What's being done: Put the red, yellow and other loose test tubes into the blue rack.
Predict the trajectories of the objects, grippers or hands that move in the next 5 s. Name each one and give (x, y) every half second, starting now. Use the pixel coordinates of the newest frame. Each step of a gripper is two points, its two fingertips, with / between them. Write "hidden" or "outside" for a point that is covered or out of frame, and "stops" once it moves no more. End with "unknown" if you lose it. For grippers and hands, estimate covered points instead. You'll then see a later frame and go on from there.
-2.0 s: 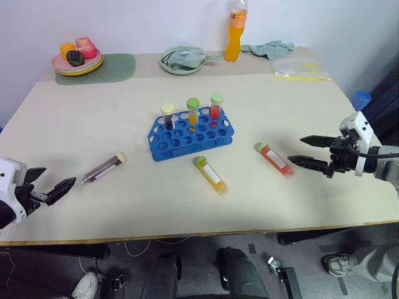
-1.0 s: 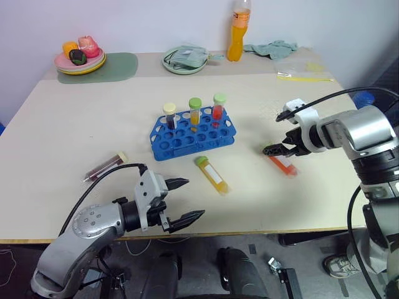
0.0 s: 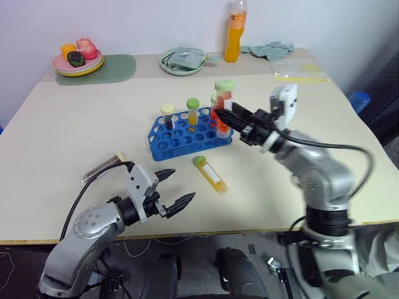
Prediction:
red test tube with green cap: (224, 109) (215, 115) (221, 112) (224, 114) (224, 118) (224, 122) (224, 126) (221, 125) stops
yellow test tube with green cap: (211, 175) (211, 175) (211, 175) (211, 175) (211, 175) (211, 175) (211, 175) (210, 176) (178, 129) (193, 117) (192, 120)
left gripper: (176, 170)/(196, 192) (174, 165)/(194, 187) (175, 162)/(196, 184) (176, 160)/(197, 182) (168, 160)/(189, 181) (155, 160)/(175, 181) (142, 160)/(161, 180) (140, 163)/(161, 182) (140, 163)/(163, 181) (152, 159)/(174, 178) (152, 164)/(173, 184)
right gripper: (214, 110)/(229, 102) (208, 113)/(221, 110) (214, 109)/(228, 108) (218, 111)/(231, 110) (212, 126)/(225, 122) (202, 150)/(217, 142) (193, 174)/(209, 161) (200, 175)/(212, 165) (171, 132)/(182, 121) (186, 114)/(198, 109) (186, 116)/(198, 111)

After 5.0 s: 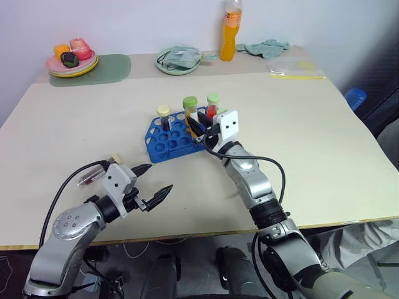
yellow test tube with green cap: (192, 120) (193, 123) (195, 131) (198, 131) (201, 131) stops
dark brown test tube with cream cap: (99, 170) (99, 170) (100, 170) (101, 138) (103, 105) (140, 107) (162, 121) (172, 127) (177, 129) (177, 128) (179, 131)
left gripper: (152, 164)/(173, 184) (153, 167)/(173, 187) (100, 135)/(123, 150) (101, 115)/(120, 127) (101, 96)/(117, 104) (137, 102)/(149, 106) (156, 116)/(168, 118) (166, 122)/(179, 124) (172, 123)/(185, 125) (171, 121)/(185, 123) (173, 126)/(186, 128)
right gripper: (186, 116)/(198, 111) (186, 120)/(198, 115) (170, 125)/(192, 100) (179, 139)/(198, 114) (187, 154)/(205, 128) (195, 158)/(211, 134) stops

